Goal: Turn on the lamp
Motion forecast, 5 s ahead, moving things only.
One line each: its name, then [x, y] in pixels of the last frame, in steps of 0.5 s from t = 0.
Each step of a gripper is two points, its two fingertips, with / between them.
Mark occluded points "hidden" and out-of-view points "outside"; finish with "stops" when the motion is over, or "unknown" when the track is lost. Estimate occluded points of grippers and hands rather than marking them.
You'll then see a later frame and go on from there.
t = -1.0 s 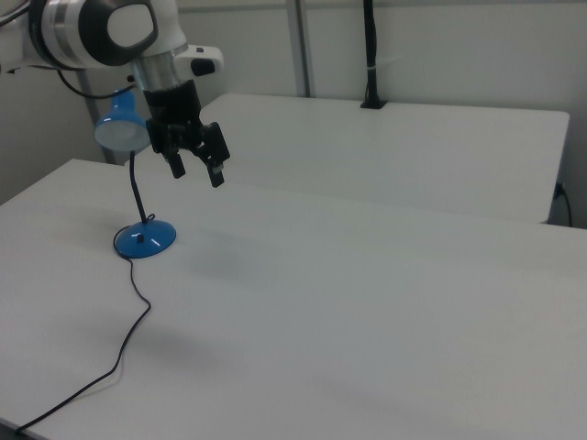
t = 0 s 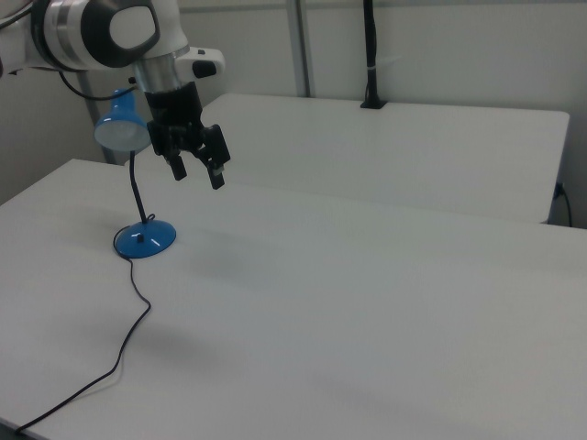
gripper: [218, 187]/[183, 179] [210, 191]/[194, 188] [201, 195]/[200, 195] [178, 225]/[178, 225] [157, 241]/[157, 241] [141, 239]/[140, 239] [141, 235]/[141, 235] [142, 236]/[141, 236] [143, 233]/[143, 233] [145, 226]/[145, 226] [148, 225]/[148, 225]

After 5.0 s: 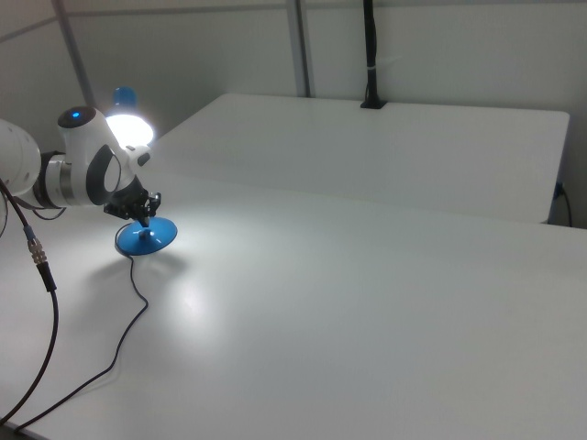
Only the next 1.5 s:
gripper: [147, 224]/[146, 224] [176, 238]/[176, 238] [203, 219]/[203, 219] [210, 210]/[208, 209]

